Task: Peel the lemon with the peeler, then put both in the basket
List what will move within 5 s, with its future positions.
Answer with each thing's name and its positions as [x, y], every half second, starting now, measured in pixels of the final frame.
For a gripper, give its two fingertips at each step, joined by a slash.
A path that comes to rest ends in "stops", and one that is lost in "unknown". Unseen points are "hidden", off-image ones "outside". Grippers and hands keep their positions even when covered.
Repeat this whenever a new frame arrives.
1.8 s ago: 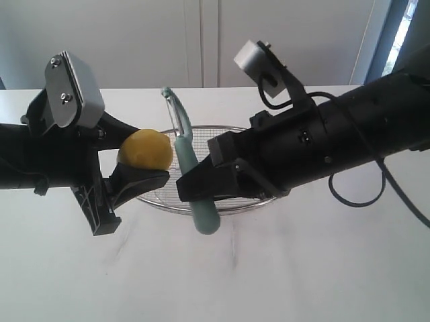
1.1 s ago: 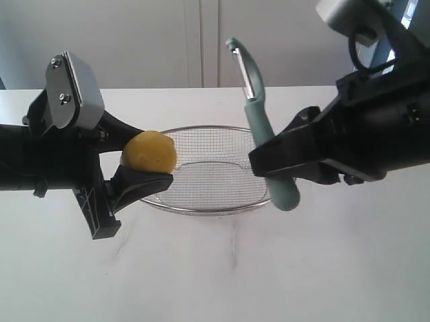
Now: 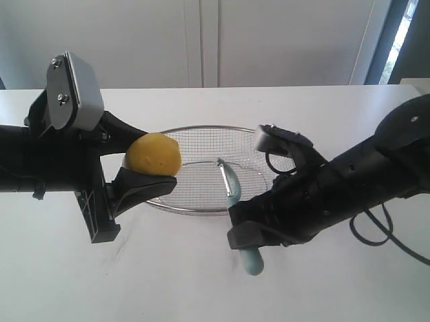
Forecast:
yellow lemon: [153, 157] [153, 157] [152, 156] [150, 155] [150, 155] [148, 152] [125, 143] [97, 148] [90, 155] stops
teal peeler: [240, 217] [200, 224] [179, 223] [186, 208] [200, 185] [233, 145] [291, 97] [290, 94] [260, 117] [239, 150] [234, 163]
robot's left gripper: [156, 143]/[175, 184] [156, 143]/[175, 184] [156, 143]/[175, 184] [152, 142]/[172, 182] [152, 141]/[172, 181] [152, 141]/[172, 181] [119, 123]/[146, 159] [84, 148]/[113, 179] [83, 149]/[113, 179] [86, 153]/[115, 182] [86, 153]/[115, 182]
robot's right gripper: [232, 241]/[247, 240] [183, 246]/[196, 249] [165, 246]/[178, 249] [175, 234]/[189, 234] [182, 221]/[197, 221] [215, 188]/[229, 184] [301, 123]/[320, 115] [283, 116]/[300, 110] [260, 134]/[274, 126] [241, 171]/[251, 162] [241, 182]/[250, 172]

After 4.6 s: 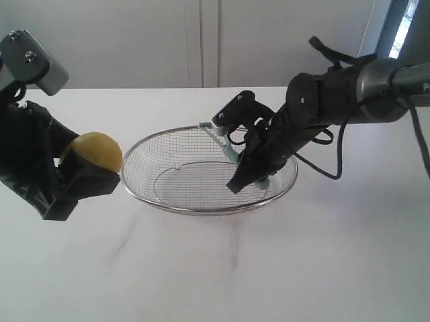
yellow lemon: [92, 156] [92, 156] [93, 156] [94, 155] [96, 150] [98, 146] [109, 137] [147, 124] [168, 134] [169, 159] [169, 179]
teal peeler: [236, 157] [233, 164] [231, 172] [229, 176] stops
robot's left gripper: [86, 153]/[115, 182] [87, 153]/[116, 182] [87, 153]/[116, 182] [87, 153]/[116, 182] [87, 153]/[116, 182] [88, 149]/[118, 178] [96, 144]/[128, 167] [147, 116]/[177, 132] [160, 155]/[187, 167] [161, 176]/[187, 188] [160, 175]/[188, 188]
robot's right gripper: [241, 176]/[250, 166] [242, 188]/[250, 177] [241, 189]/[250, 177] [232, 158]/[248, 144] [252, 125]/[255, 123] [267, 124]/[267, 123] stops

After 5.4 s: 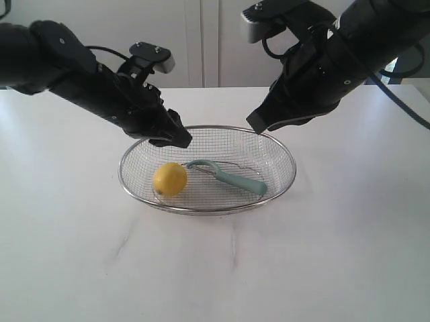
robot's left gripper: [172, 135]/[193, 144] [125, 107]/[128, 108] [16, 137]/[18, 139] outside outside outside stops
robot's right gripper: [267, 124]/[267, 124] [267, 124]/[267, 124] [267, 124]/[267, 124] [265, 116]/[265, 116] [262, 112]/[262, 112] [318, 86]/[318, 86] [396, 72]/[396, 72] outside outside outside outside

